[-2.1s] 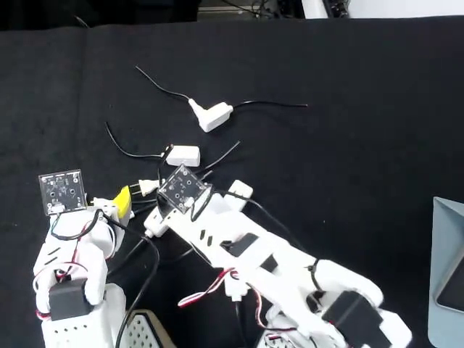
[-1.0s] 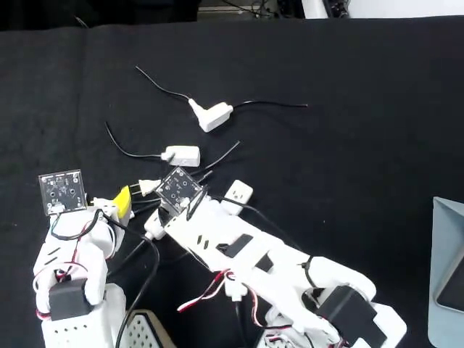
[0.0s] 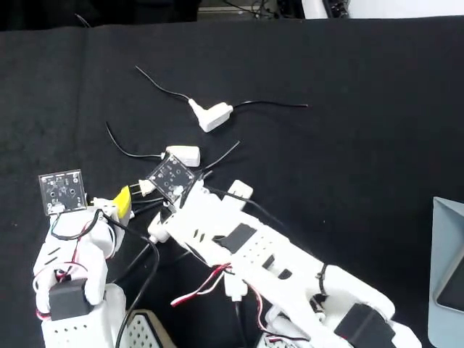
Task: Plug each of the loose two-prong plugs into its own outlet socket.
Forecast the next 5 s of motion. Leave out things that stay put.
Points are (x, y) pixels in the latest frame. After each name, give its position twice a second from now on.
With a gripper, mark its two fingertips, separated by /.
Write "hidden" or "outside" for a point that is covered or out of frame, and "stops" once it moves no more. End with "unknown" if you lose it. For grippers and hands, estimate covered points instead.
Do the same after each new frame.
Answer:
white outlet socket with black cord: (162, 224) (159, 224) (159, 195) (179, 113) (205, 101) (207, 89) stops
white two-prong plug with black cord: (167, 209) (165, 209) (169, 182) (196, 104) (216, 92) (214, 80) stops
white two-prong plug with black cord: (119, 220) (119, 220) (119, 220) (119, 220) (119, 220) (119, 220) (119, 220) (119, 220) (119, 220) (148, 217) (202, 197)
left gripper: (128, 186)/(84, 194) (128, 186)/(84, 194) (128, 186)/(84, 194) (128, 186)/(84, 194) (115, 184)/(74, 196) (109, 183)/(67, 198) stops
right gripper: (162, 213)/(174, 204) (161, 214)/(172, 204) (164, 187)/(175, 178) (190, 111)/(202, 101) (209, 98)/(223, 91) (170, 150)/(198, 145) (174, 190)/(199, 189) (175, 191)/(197, 189) (178, 191)/(193, 189) (197, 180)/(204, 178) (240, 161)/(248, 159)

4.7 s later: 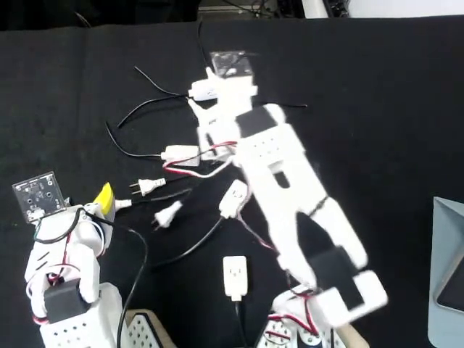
white outlet socket with black cord: (236, 199) (236, 199) (236, 199) (236, 199) (233, 202) (230, 207) stops
white two-prong plug with black cord: (167, 215) (225, 186) (228, 183) (230, 180) hidden hidden hidden hidden hidden (283, 216) (282, 218)
right gripper: (205, 174)/(212, 171) (264, 152)/(272, 151) (249, 164)/(258, 163) (235, 176)/(245, 176) (226, 190)/(237, 190) (225, 201)/(237, 202) (243, 194)/(254, 195) (260, 188)/(271, 188) (271, 198)/(282, 196) (277, 216)/(288, 211) (276, 217)/(288, 212)

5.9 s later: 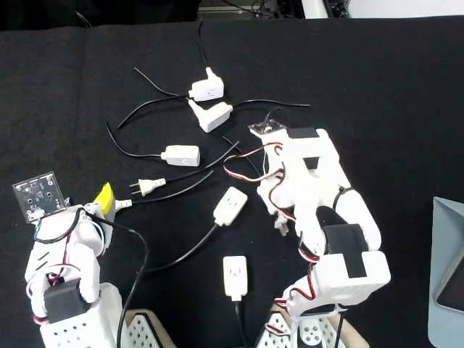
white outlet socket with black cord: (230, 207) (230, 207) (230, 207) (230, 207) (230, 207) hidden hidden (214, 204) (212, 202) (209, 202) (202, 203)
white two-prong plug with black cord: (281, 221) (281, 221) (283, 198) (281, 163) (293, 145) (315, 140) (315, 140) (315, 140) (315, 140) (315, 140) (310, 141)
left gripper: (109, 183)/(67, 198) (109, 183)/(67, 198) (127, 188)/(86, 195) (170, 208)/(134, 194) (215, 222)/(190, 197) (244, 224)/(217, 199) (243, 220)/(217, 199) (239, 211)/(210, 191) (234, 206)/(205, 191) (227, 206)/(201, 193) (213, 206)/(191, 194)
right gripper: (275, 219)/(286, 215) (275, 219)/(286, 215) (278, 200)/(290, 196) (275, 165)/(288, 166) (286, 145)/(299, 152) (307, 140)/(318, 149) (307, 140)/(318, 149) (307, 140)/(318, 149) (307, 140)/(318, 149) (307, 140)/(318, 149) (302, 142)/(314, 149)

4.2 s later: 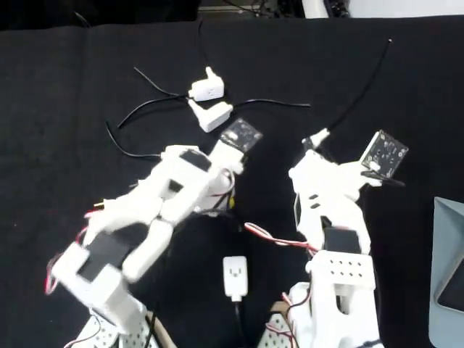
white outlet socket with black cord: (210, 201) (209, 202) (197, 203) (185, 205) (178, 205) stops
white two-prong plug with black cord: (315, 140) (315, 140) (307, 142) (299, 145) (266, 151) (222, 183) (178, 215) (179, 214) (181, 197) (183, 188) (187, 192)
left gripper: (232, 205)/(204, 192) (223, 207)/(199, 194) (206, 205)/(185, 194) (190, 204)/(171, 194) (177, 199)/(146, 190) (165, 188)/(130, 185) (154, 178)/(113, 179) (168, 190)/(127, 184) (144, 185)/(102, 186) (128, 181)/(87, 188) (128, 181)/(87, 188)
right gripper: (307, 140)/(318, 149) (307, 140)/(318, 149) (299, 143)/(311, 150) (291, 146)/(303, 151) (259, 154)/(273, 154) (216, 189)/(230, 185) (174, 225)/(186, 216) (175, 222)/(187, 214) (175, 203)/(188, 196) (178, 192)/(190, 186) (182, 196)/(194, 189)

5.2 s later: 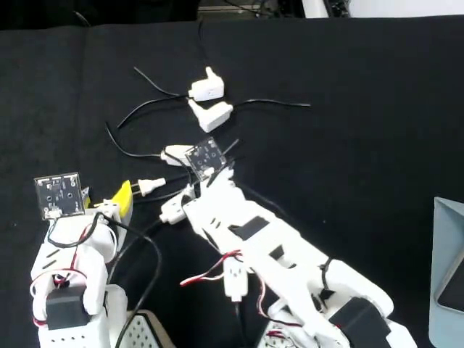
white outlet socket with black cord: (178, 207) (176, 210) (199, 171) (213, 128) (217, 124) (220, 133) (225, 133) stops
white two-prong plug with black cord: (189, 194) (186, 197) (215, 167) (235, 123) hidden hidden (239, 127) stops
white outlet socket with black cord: (181, 155) (181, 155) (181, 155) (181, 155) (181, 155) (179, 155) (175, 154) (173, 169) (172, 196) hidden (174, 216)
left gripper: (128, 181)/(87, 188) (128, 181)/(87, 188) (127, 181)/(86, 188) (128, 181)/(87, 188) (128, 181)/(87, 189) (129, 181)/(87, 189) (129, 182)/(88, 189) (124, 180)/(83, 188) (115, 176)/(74, 187) stops
right gripper: (183, 199)/(196, 191) (181, 202)/(192, 194) (207, 170)/(221, 163) (228, 129)/(241, 123) (221, 128)/(237, 121) (203, 145)/(223, 133) (187, 158)/(214, 137) (177, 178)/(204, 151) (170, 202)/(193, 170) (178, 218)/(202, 166) (169, 212)/(204, 154)

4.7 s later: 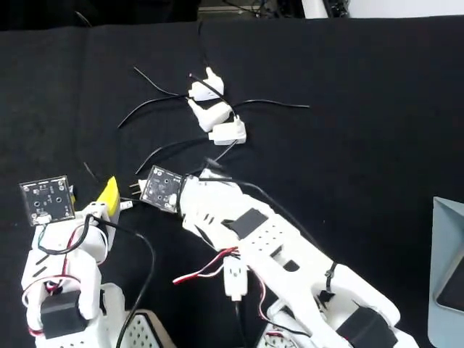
white two-prong plug with black cord: (239, 127) (239, 127) (239, 127) (239, 127) (239, 127) (239, 127) (239, 127) (239, 125) (239, 122) (239, 115) (240, 107)
white outlet socket with black cord: hidden (174, 216) hidden hidden hidden (188, 231) stops
white two-prong plug with black cord: (149, 186) (149, 186) hidden hidden hidden (149, 186) (149, 186) (149, 186) (155, 184) (186, 174) (217, 164)
white plug with brass prongs and black cord: (115, 208) (115, 208) (114, 208) (114, 208) (120, 232) (123, 234) stops
left gripper: (114, 176)/(72, 186) (114, 178)/(72, 188) (106, 178)/(65, 191) (79, 180)/(41, 202) (68, 182)/(32, 206) stops
right gripper: (183, 223)/(208, 162) (160, 205)/(201, 149) (134, 209)/(166, 176) (127, 208)/(156, 189) (133, 229)/(151, 212) (154, 210)/(176, 190) (178, 187)/(203, 184) (188, 177)/(207, 172) (195, 169)/(202, 166) (214, 154)/(222, 151) (234, 138)/(241, 135)

